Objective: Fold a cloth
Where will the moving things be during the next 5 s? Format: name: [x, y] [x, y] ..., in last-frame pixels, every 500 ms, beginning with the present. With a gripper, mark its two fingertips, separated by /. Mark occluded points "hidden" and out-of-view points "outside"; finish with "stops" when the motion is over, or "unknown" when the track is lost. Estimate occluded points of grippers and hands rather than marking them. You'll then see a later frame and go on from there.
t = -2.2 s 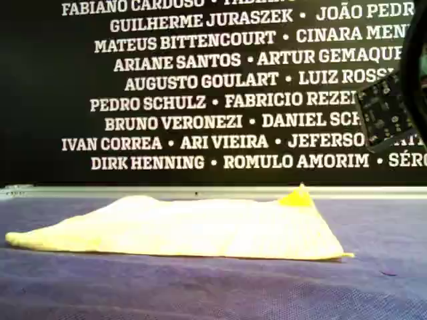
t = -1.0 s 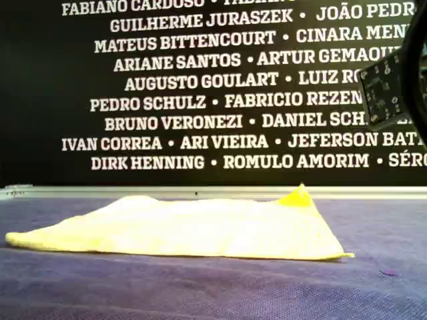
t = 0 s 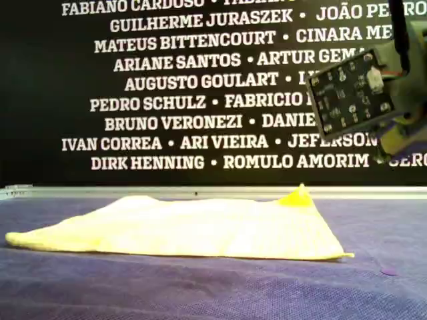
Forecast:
yellow cloth: [199, 227] [199, 227] [199, 227] [199, 227] [199, 227] [199, 227] [198, 227] [197, 225] [195, 223] [192, 220] [189, 215]
left gripper: outside outside [0, 241]/[3, 219] [21, 247]/[49, 223] [21, 247]/[49, 223] [21, 247]/[49, 223] [22, 247]/[49, 223] [22, 247]/[50, 223] [23, 247]/[50, 223] [31, 224]/[49, 204] [41, 195]/[47, 181]
right gripper: [379, 162]/[374, 153] [356, 181]/[348, 157] [359, 255]/[344, 226] [360, 262]/[344, 233] [352, 261]/[337, 234] [345, 261]/[329, 235] [337, 259]/[321, 235] [328, 255]/[313, 230] [318, 250]/[306, 225] [319, 243]/[309, 222] [318, 231]/[312, 215]

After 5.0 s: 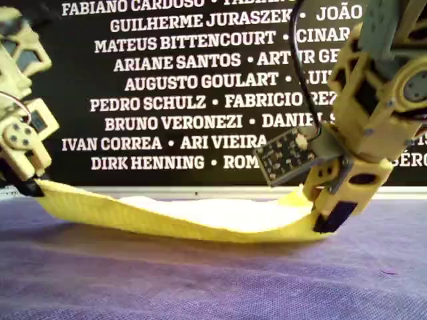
yellow cloth: [189, 215] [190, 212] [195, 206] [199, 199] [201, 198] [203, 202] [207, 208] stops
left gripper: [41, 195]/[47, 181] [35, 195]/[42, 182] [76, 187]/[81, 180] [111, 178]/[117, 175] [113, 173]/[119, 169] [116, 181]/[123, 176] [116, 182]/[122, 179] [66, 123]/[88, 108] outside outside outside
right gripper: [318, 231]/[312, 215] [312, 196]/[307, 184] [300, 174]/[296, 166] [295, 170]/[291, 165] [299, 171]/[295, 166] [303, 171]/[298, 167] [313, 171]/[307, 167] [323, 97]/[315, 82] outside outside [381, 66]/[373, 51]

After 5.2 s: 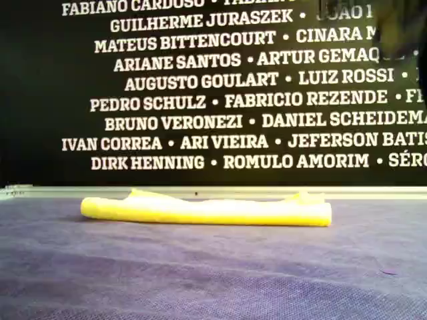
left gripper: outside outside outside outside [41, 177]/[57, 154] [59, 195]/[75, 169] [84, 217]/[99, 188] [100, 221]/[113, 192] [105, 216]/[116, 194] [109, 209]/[115, 197] [93, 205]/[99, 192]
right gripper: [381, 66]/[373, 51] [415, 162]/[408, 150] [408, 166]/[401, 153] [370, 184]/[364, 168] [348, 202]/[342, 183] [329, 217]/[323, 195] [319, 225]/[312, 200] [316, 227]/[310, 202] [314, 224]/[308, 202] [310, 219]/[306, 203] [311, 205]/[307, 190]

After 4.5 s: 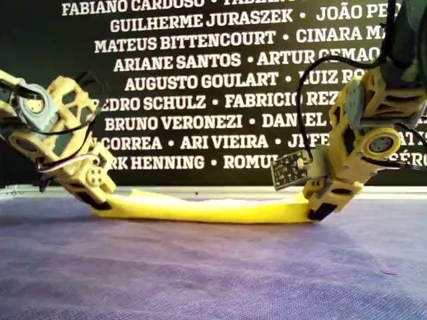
yellow cloth: [209, 207] [205, 203] [200, 200] [199, 203] [190, 215] [180, 224] [182, 230] [183, 236] [183, 237] [182, 237] [174, 233]
left gripper: [109, 209]/[115, 197] [93, 205]/[99, 192] [78, 202]/[83, 187] [65, 198]/[70, 182] [42, 213]/[48, 194] [9, 237]/[16, 215] outside outside outside outside outside
right gripper: [310, 219]/[306, 203] [311, 205]/[307, 190] [312, 192]/[308, 176] [317, 196]/[313, 177] [321, 208]/[318, 188] [325, 219]/[322, 196] [335, 222]/[330, 194] [346, 225]/[337, 192] [354, 252]/[343, 216] [347, 263]/[335, 232] [305, 242]/[294, 218]

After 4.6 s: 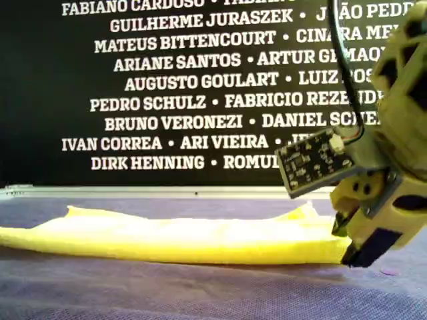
yellow cloth: [182, 237] [171, 233] [161, 229] [147, 225] [122, 224] [105, 226] [101, 230] [97, 232] stops
right gripper: [345, 264]/[333, 235] [295, 236]/[284, 214] [245, 208]/[236, 193] [186, 185]/[178, 176] [90, 186]/[84, 178] [35, 188]/[30, 181] [52, 163]/[44, 151] [131, 106]/[117, 93] [280, 74]/[257, 73] outside outside

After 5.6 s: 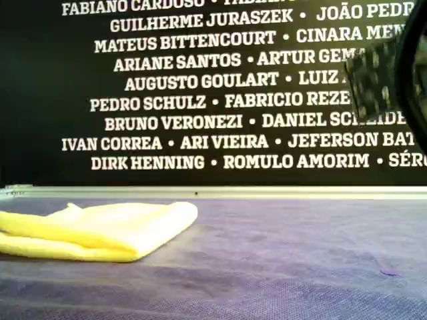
right gripper: outside [426, 205]/[424, 193] [426, 213]/[424, 201] [421, 214]/[418, 202] [412, 216]/[408, 205] [407, 217]/[402, 206] stops

